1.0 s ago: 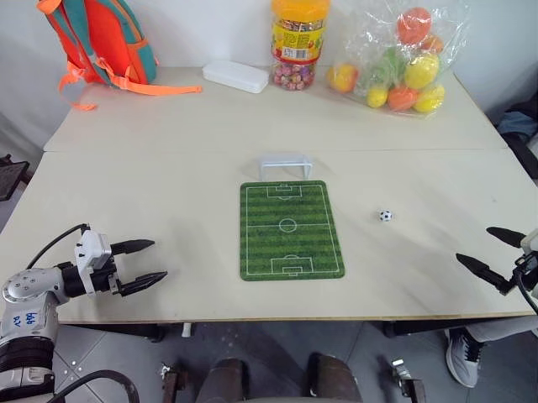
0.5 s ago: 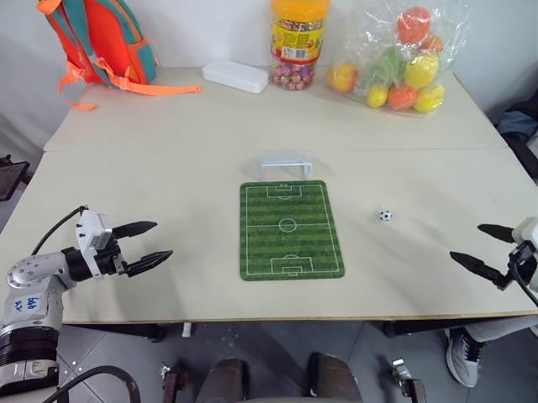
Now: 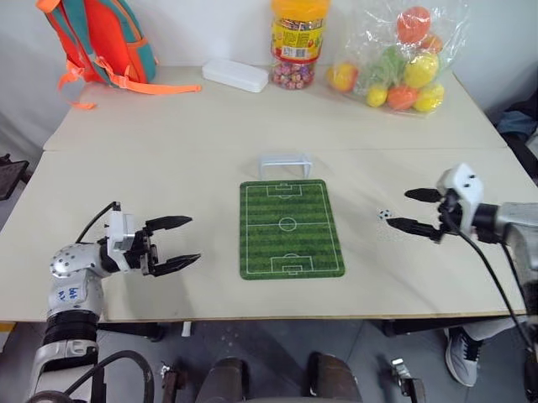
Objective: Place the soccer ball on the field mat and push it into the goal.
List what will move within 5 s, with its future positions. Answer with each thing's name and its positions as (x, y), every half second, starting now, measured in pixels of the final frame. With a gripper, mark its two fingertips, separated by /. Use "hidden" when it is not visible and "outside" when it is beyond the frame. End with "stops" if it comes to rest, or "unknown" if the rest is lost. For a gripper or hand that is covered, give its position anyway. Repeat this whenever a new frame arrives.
small black and white soccer ball: (385, 215) (378, 210) (372, 202) (289, 257) (280, 266) (281, 265) (281, 266) (279, 264) (277, 260) (275, 245) (270, 190)
left gripper: (192, 219)/(201, 255) (193, 223)/(201, 261) (189, 224)/(198, 262) (196, 232)/(202, 270) (179, 251)/(186, 291) (174, 252)/(181, 293) (175, 248)/(183, 289) (180, 242)/(187, 283) (182, 240)/(189, 281) (182, 241)/(189, 281) (183, 235)/(190, 275)
right gripper: (404, 194)/(386, 220) (374, 201)/(363, 222) (367, 197)/(363, 207) (281, 252)/(283, 267) (272, 262)/(276, 275) (273, 261)/(276, 275) (272, 257)/(276, 279) (270, 249)/(274, 270) (273, 269)/(275, 274) (273, 252)/(274, 257) (283, 206)/(284, 209)

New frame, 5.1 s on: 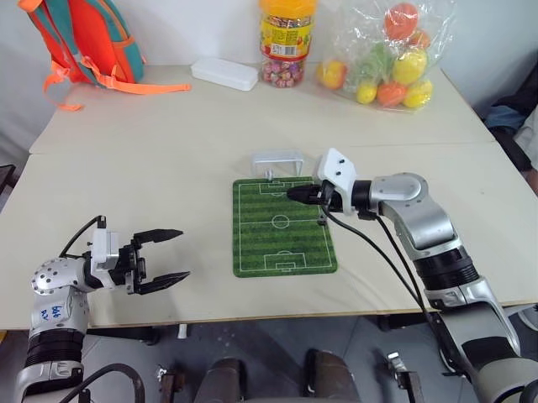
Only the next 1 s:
small black and white soccer ball: (269, 174) (266, 160) (265, 160)
left gripper: (183, 233)/(190, 273) (165, 205)/(182, 235) (130, 201)/(153, 228)
right gripper: (287, 192)/(288, 196) (346, 215)/(346, 226) (403, 194)/(393, 223)

